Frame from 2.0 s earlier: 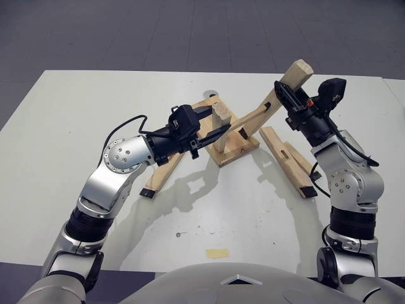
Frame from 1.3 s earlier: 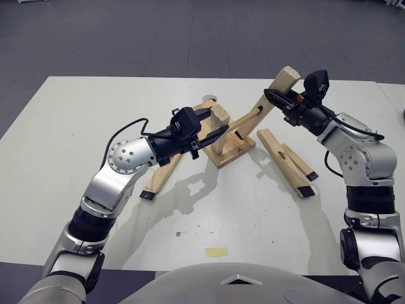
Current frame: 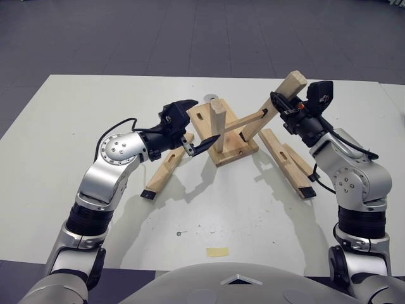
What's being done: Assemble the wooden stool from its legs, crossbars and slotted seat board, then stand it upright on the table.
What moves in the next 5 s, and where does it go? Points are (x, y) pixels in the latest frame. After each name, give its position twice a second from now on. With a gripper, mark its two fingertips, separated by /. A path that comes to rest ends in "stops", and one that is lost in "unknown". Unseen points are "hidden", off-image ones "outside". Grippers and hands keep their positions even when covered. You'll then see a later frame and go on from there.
slotted wooden seat board: (220, 130) (219, 130) (217, 130) (218, 128) (220, 125) (220, 125) (220, 125) (224, 127) (227, 130) (233, 128) (241, 122)
wooden stool leg: (218, 128) (216, 128) (214, 127) (215, 124) (216, 120) (216, 120) (202, 117) (220, 121) (237, 125) (257, 121) (278, 111)
wooden stool leg: (271, 108) (269, 108) (267, 108) (269, 105) (273, 101) (273, 101) (263, 107) (271, 104) (279, 102) (283, 92) (286, 79)
wooden crossbar: (244, 121) (243, 121) (241, 120) (242, 118) (244, 114) (244, 114) (234, 117) (245, 117) (256, 118) (268, 109) (281, 95)
wooden crossbar: (301, 162) (301, 162) (300, 162) (301, 161) (304, 160) (304, 160) (302, 160) (303, 161) (305, 161) (307, 161) (310, 161)
left gripper: (198, 102)/(220, 135) (199, 102)/(221, 135) (199, 104)/(221, 137) (199, 103)/(221, 135) (198, 101)/(221, 133) (199, 102)/(222, 134) (201, 103)/(224, 134) (222, 100)/(246, 135) (243, 97)/(267, 135) (228, 85)/(255, 120) (188, 67)/(221, 95)
right gripper: (271, 92)/(289, 92) (268, 93)/(287, 93) (266, 92)/(285, 93) (273, 77)/(293, 78) (281, 59)/(304, 60) outside (266, 13)/(293, 24) (279, 12)/(301, 16) (292, 11)/(308, 8) (294, 23)/(315, 15) (287, 43)/(321, 32)

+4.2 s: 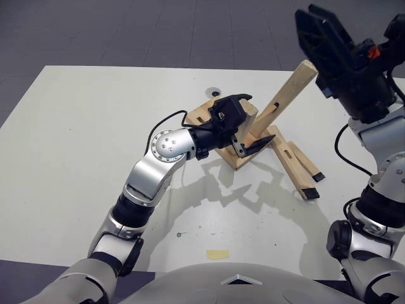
slotted wooden seat board: (228, 131) (236, 126) (244, 120) (247, 117) (248, 117) (246, 118) (235, 129) (224, 160) (226, 159) (226, 158) (223, 156)
wooden stool leg: (244, 127) (265, 117) (286, 107) (296, 101) (299, 99) (301, 97) (299, 97) (285, 116) (284, 111) (281, 106) (273, 102)
wooden stool leg: (282, 101) (285, 87) (287, 73) (288, 67) (288, 66) (282, 64) (256, 60) (232, 89) (229, 90) (225, 89) (216, 88)
wooden crossbar: (261, 118) (273, 103) (286, 89) (291, 83) (291, 83) (289, 82) (273, 83) (255, 108) (254, 105) (250, 102) (243, 100)
left gripper: (252, 96)/(276, 135) (212, 78)/(241, 110) (172, 60)/(207, 85) (160, 58)/(196, 81) (167, 68)/(202, 90) (173, 76)/(206, 98) (171, 80)/(203, 102) (175, 87)/(205, 109) (177, 95)/(205, 116) (175, 98)/(203, 118) (173, 100)/(202, 118)
right gripper: (297, 10)/(311, 5) (291, 31)/(318, 22) (285, 52)/(324, 39) (287, 65)/(324, 54) (294, 73)/(321, 69) (299, 81)/(316, 81) (293, 90)/(304, 80) (278, 106)/(289, 92) (309, 63)/(341, 59) (331, 56)/(370, 63) (325, 84)/(359, 92)

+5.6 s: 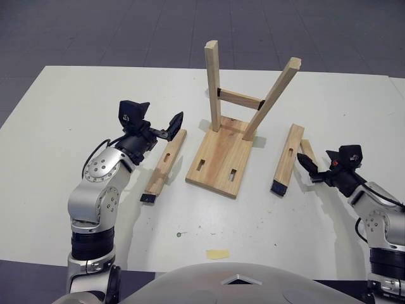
wooden crossbar: (312, 161) (312, 161) (330, 137) (316, 79) (270, 16) (223, 43) (215, 50) (211, 53) (178, 41) (158, 100) (149, 139)
left gripper: (150, 103)/(183, 111) (147, 108)/(181, 115) (144, 100)/(178, 105) (156, 67)/(183, 67) (184, 22)/(198, 17) (209, 21)/(224, 15) (208, 22)/(223, 17) (206, 22)/(221, 17) (171, 5)/(184, 1) (149, 76)/(158, 72) (140, 120)/(148, 118)
right gripper: (297, 153)/(326, 150) (299, 164)/(317, 160) (321, 142)/(338, 141) (307, 87)/(326, 83) (261, 29)/(283, 18) (221, 66)/(239, 56) (213, 72)/(231, 61) (209, 75)/(226, 64) (217, 80)/(240, 64) (229, 95)/(265, 76) (235, 103)/(278, 84)

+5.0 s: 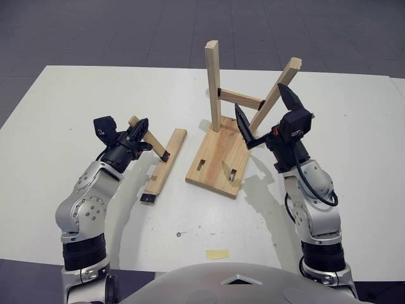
wooden stool leg: (165, 165) (163, 161) (161, 160) (161, 160) (159, 160) (156, 159) (154, 158) (154, 158) (154, 158) (154, 158) (155, 154)
left gripper: (140, 120)/(148, 118) (145, 118)/(153, 116) (152, 120)/(158, 122) (155, 122)/(161, 123) (145, 102)/(160, 105) (118, 49)/(153, 54) (115, 38)/(157, 43) (137, 77)/(171, 84) (132, 91)/(168, 107) (137, 161)/(163, 174) (138, 161)/(157, 170)
right gripper: (235, 103)/(278, 84) (234, 104)/(277, 84) (232, 103)/(275, 82) (231, 100)/(275, 79) (230, 99)/(274, 77) (229, 99)/(273, 77) (228, 99)/(272, 77) (227, 101)/(270, 79) (226, 106)/(269, 87) (227, 110)/(269, 91) (225, 110)/(268, 92)

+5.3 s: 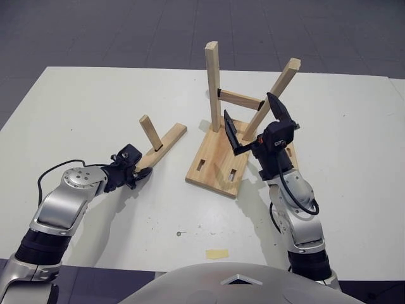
slotted wooden seat board: (221, 156) (221, 156) (221, 156) (221, 156) (221, 156) (222, 156) (228, 151) (243, 135) (247, 134) (252, 131) (233, 133)
wooden stool leg: (271, 101) (271, 101) (271, 101) (271, 101) (271, 101) (271, 100) (273, 95) (275, 77) (275, 75) (284, 74) (255, 73)
wooden stool leg: (214, 88) (214, 88) (214, 88) (214, 88) (214, 88) (214, 88) (217, 85) (222, 76) (223, 77) (233, 73) (205, 77)
wooden crossbar: (240, 99) (240, 99) (240, 99) (240, 99) (240, 99) (241, 99) (243, 95) (248, 81) (249, 79) (258, 77) (230, 79)
wooden stool leg: (156, 152) (151, 41) (222, 52) (244, 86) (251, 94) (274, 119) (290, 147) (309, 126) (312, 118) (306, 118) (284, 117)
wooden crossbar: (151, 134) (136, 11) (213, 21) (237, 66) (242, 77) (264, 104) (274, 137) (285, 121) (281, 120) (271, 123) (249, 126)
left gripper: (139, 161)/(153, 168) (128, 61)/(151, 70) (186, 63)/(202, 85) (207, 94)/(217, 115) (196, 93)/(209, 115) (148, 90)/(174, 115) (161, 135)/(184, 163) (170, 139)/(192, 166) (170, 138)/(192, 165) (171, 137)/(194, 165) (168, 131)/(191, 159)
right gripper: (225, 110)/(267, 92) (251, 66)/(277, 70) (301, 10)/(288, 36) (278, 29)/(272, 48) (281, 54)/(279, 68) (303, 88)/(301, 102) (310, 121)/(310, 132) (328, 100)/(328, 112) (325, 91)/(332, 101) (311, 94)/(325, 100) (285, 94)/(301, 100)

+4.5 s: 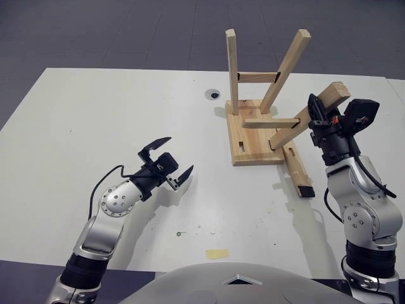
slotted wooden seat board: (252, 131) (233, 133) stops
wooden stool leg: (284, 74) (255, 73) stops
wooden stool leg: (233, 73) (205, 77) (200, 77) stops
wooden crossbar: (258, 77) (230, 79) stops
wooden stool leg: (306, 118) (284, 117) (279, 117) (281, 120) stops
wooden stool leg: (294, 160) (292, 159) (293, 159) (294, 159) (295, 160) (294, 154) (293, 145) (362, 10) (292, 20) (221, 30) (225, 24)
wooden crossbar: (271, 123) (249, 126) (245, 126) (246, 128) stops
left gripper: (171, 137)/(194, 165) (168, 131)/(191, 159) (166, 124)/(189, 153) (164, 124)/(187, 152) (164, 128)/(187, 155) (164, 127)/(189, 153) (162, 122)/(190, 148) (149, 6)/(192, 16) outside outside outside
right gripper: (311, 94)/(325, 100) (285, 94)/(301, 100) (293, 62)/(315, 67) (318, 72)/(349, 77) (300, 135)/(328, 135) (282, 162)/(303, 158) (286, 154)/(304, 152) (345, 30)/(377, 25) (284, 50)/(315, 36) (223, 71)/(252, 47) (225, 65)/(255, 42)

